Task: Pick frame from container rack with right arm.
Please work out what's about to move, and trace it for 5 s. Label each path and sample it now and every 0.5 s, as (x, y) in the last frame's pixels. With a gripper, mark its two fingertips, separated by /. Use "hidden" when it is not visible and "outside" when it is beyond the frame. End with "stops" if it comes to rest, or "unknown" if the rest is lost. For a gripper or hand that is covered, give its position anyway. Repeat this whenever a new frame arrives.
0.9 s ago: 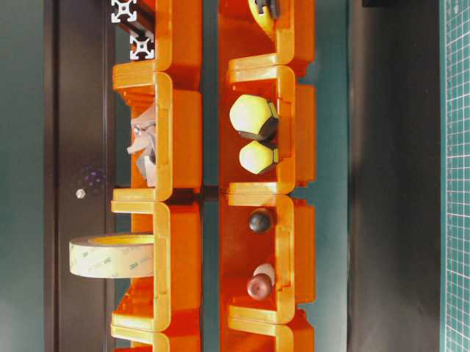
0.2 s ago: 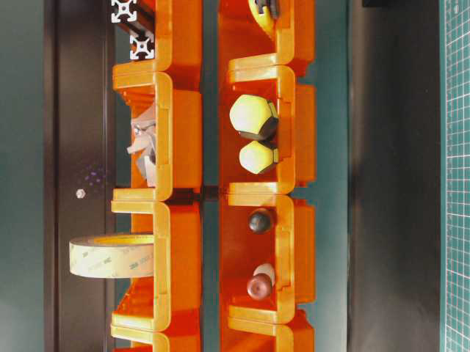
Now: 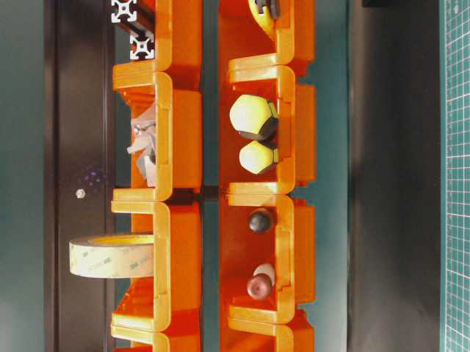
black aluminum extrusion frame: (145, 29) (145, 29) (145, 29) (145, 29) (145, 29) (145, 29) (141, 27) (119, 16) (98, 5) (33, 18) (213, 41)

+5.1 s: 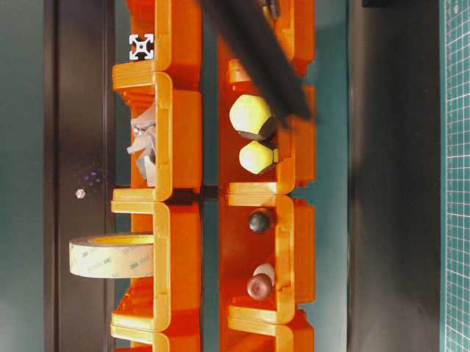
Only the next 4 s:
black aluminum extrusion frame: (251, 45) (413, 171) (440, 222) (466, 195) hidden hidden hidden hidden hidden
black robot gripper: outside (375, 171)/(428, 146) (403, 216)/(443, 187) (443, 206)/(469, 180) (466, 195)/(469, 178) (431, 167)/(434, 152) (323, 115)/(345, 95) (231, 76)/(272, 51) outside

